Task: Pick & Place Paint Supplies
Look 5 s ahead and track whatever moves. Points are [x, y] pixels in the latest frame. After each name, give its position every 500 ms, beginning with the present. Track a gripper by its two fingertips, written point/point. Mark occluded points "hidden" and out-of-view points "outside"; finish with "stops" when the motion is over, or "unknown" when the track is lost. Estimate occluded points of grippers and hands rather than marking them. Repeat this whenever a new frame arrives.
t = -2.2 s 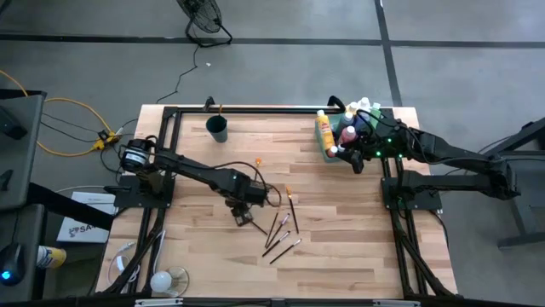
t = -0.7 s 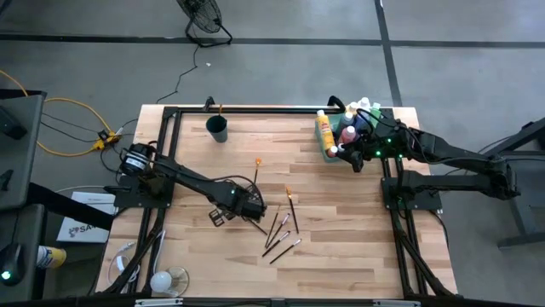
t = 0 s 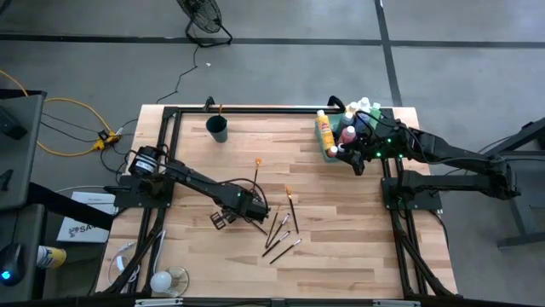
robot's left gripper: [235, 213]/[241, 209] [236, 209]/[238, 208] [237, 204]/[237, 204] [243, 180]/[243, 180] [217, 118]/[217, 118] [198, 91]/[198, 91] [209, 92]/[209, 92] [211, 99]/[212, 99] [211, 103]/[216, 103] [240, 118]/[246, 119] [253, 139]/[258, 140]
robot's right gripper: [335, 156]/[340, 147] [336, 157]/[340, 148] [336, 158]/[341, 149] [336, 158]/[340, 149] [333, 149]/[337, 139] [332, 138]/[338, 129] [333, 135]/[340, 127] [333, 136]/[339, 127] [333, 137]/[339, 128] [334, 139]/[340, 132] [334, 144]/[340, 136]

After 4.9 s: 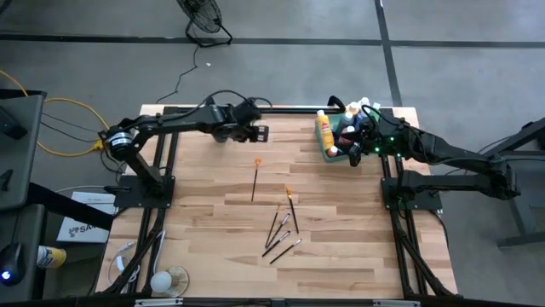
robot's left gripper: [251, 134]/[256, 134] [255, 153]/[261, 154] [254, 158]/[263, 160] [251, 157]/[260, 160] [253, 160]/[262, 163] [255, 162]/[260, 164] [258, 163]/[258, 164] [264, 159]/[264, 159] [259, 126]/[259, 126] [225, 98]/[225, 98] [216, 95]/[216, 95]

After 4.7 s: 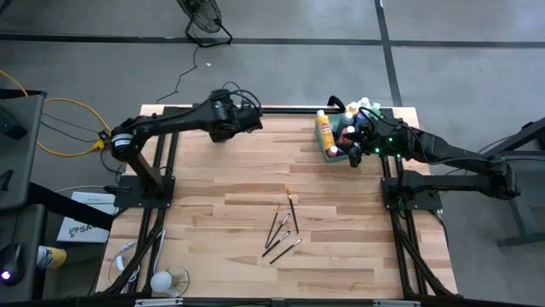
robot's left gripper: [220, 96]/[220, 96] [216, 95]/[216, 95] [211, 89]/[211, 89] [213, 98]/[213, 98] [211, 105]/[216, 105] [242, 123]/[248, 124] [262, 160]/[268, 162] [277, 186]/[283, 188] [281, 196]/[287, 198] [274, 202]/[280, 205] [275, 199]/[281, 202]
robot's right gripper: [336, 144]/[343, 136] [336, 145]/[343, 137] [337, 143]/[345, 135] [338, 142]/[346, 134] [338, 143]/[346, 135] [337, 147]/[344, 139] [339, 151]/[346, 143] [341, 156]/[347, 147] stops

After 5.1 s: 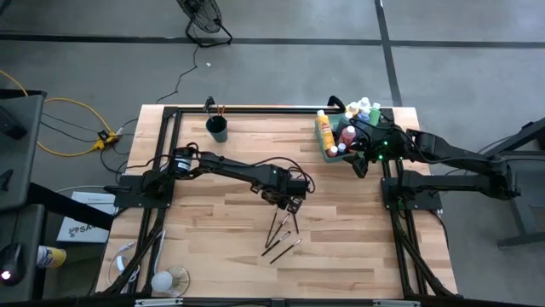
thin fine-tipped paintbrush: [272, 226] [272, 226] [272, 226] [265, 223] [251, 186] hidden hidden hidden hidden hidden hidden
robot's left gripper: [275, 199]/[281, 202] [277, 200]/[282, 204] [273, 201]/[278, 205] [274, 203]/[274, 203] [265, 172]/[265, 172] [233, 107]/[233, 107] [212, 83]/[212, 83] [211, 95]/[211, 95] [206, 105]/[210, 104] [205, 113]/[217, 112] [206, 114]/[219, 115]
robot's right gripper: [343, 158]/[349, 149] [343, 158]/[349, 149] [343, 158]/[349, 149] [343, 159]/[349, 149] [342, 157]/[348, 148] [340, 153]/[347, 144] [339, 151]/[346, 143] [338, 147]/[345, 139] [338, 149]/[345, 141] [334, 155]/[339, 145] [318, 148]/[323, 139]

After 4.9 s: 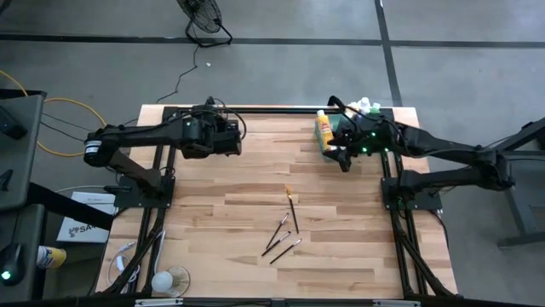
robot's left gripper: [206, 114]/[219, 115] [199, 102]/[212, 103] [196, 100]/[209, 102] [192, 102]/[211, 104] [190, 103]/[212, 105] [183, 108]/[205, 106] [189, 120]/[210, 117] [198, 121]/[218, 120] [203, 121]/[223, 119] [198, 119]/[219, 117] [191, 121]/[211, 117]
robot's right gripper: [322, 153]/[327, 144] [308, 132]/[315, 125] [308, 133]/[315, 125] stops

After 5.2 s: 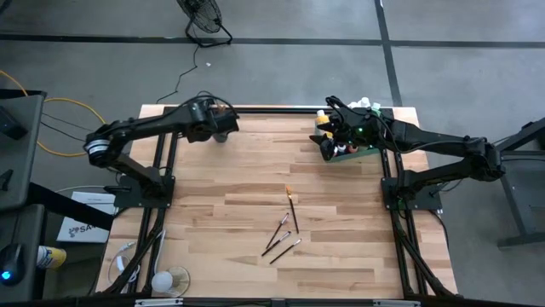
robot's left gripper: [191, 120]/[211, 116] [194, 120]/[215, 117] [197, 122]/[218, 118] [202, 122]/[222, 118] [204, 119]/[224, 115] [205, 118]/[224, 114] [205, 118]/[225, 113] [211, 117]/[230, 112] [213, 118]/[232, 114] [207, 106]/[227, 103] [202, 102]/[223, 109]
robot's right gripper: [310, 137]/[317, 128] [299, 139]/[305, 129] [280, 146]/[285, 136] [253, 144]/[257, 135] [243, 137]/[246, 132] [235, 122]/[235, 122] [232, 120]/[232, 120] [234, 117]/[234, 117] [227, 120]/[227, 120] [230, 115]/[230, 115] [262, 113]/[262, 113]

